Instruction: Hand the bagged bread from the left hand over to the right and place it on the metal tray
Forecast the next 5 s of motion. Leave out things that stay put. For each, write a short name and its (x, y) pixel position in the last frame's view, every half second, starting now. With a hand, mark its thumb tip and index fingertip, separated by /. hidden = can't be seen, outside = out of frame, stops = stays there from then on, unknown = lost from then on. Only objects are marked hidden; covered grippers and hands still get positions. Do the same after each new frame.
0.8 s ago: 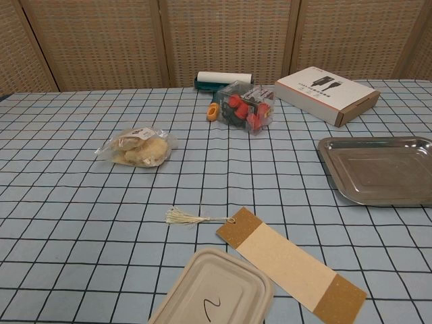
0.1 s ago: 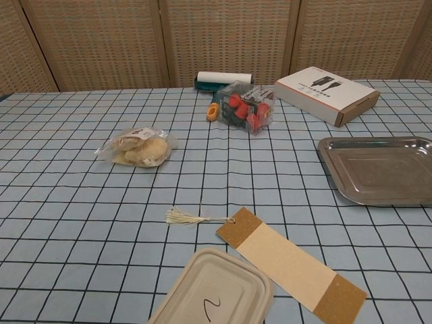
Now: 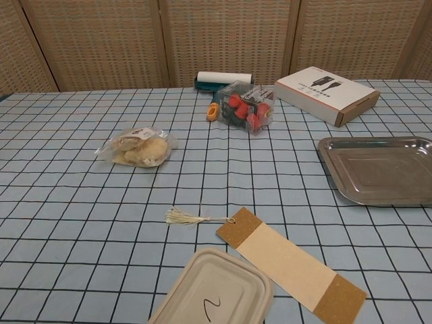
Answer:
bagged bread: (139, 147) (139, 147) (139, 147) (144, 147) (187, 137) (236, 142) (265, 161) stops
left robot hand: outside outside (101, 150)/(128, 107) (125, 159)/(144, 128) (168, 149)/(185, 120) (215, 145)/(238, 106) (236, 145)/(262, 88) (89, 113)/(104, 61) (0, 95)/(9, 45) outside outside
right robot hand: outside outside outside outside outside outside outside outside outside (364, 137)/(348, 73) (257, 174)/(236, 112)

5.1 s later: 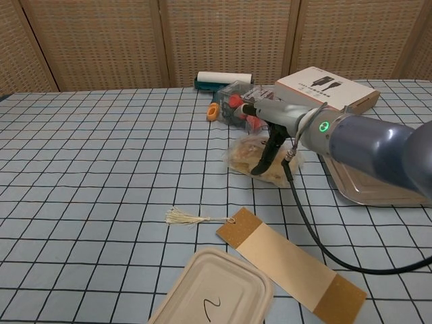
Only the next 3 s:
bagged bread: (265, 161) (265, 164) (278, 130) (366, 122) (387, 145) (392, 159) (392, 159)
right robot hand: (253, 173)/(235, 115) (257, 185)/(244, 145) (264, 147)/(257, 110) (345, 138)/(342, 105) (371, 150)/(363, 103) (379, 158)/(369, 102) outside

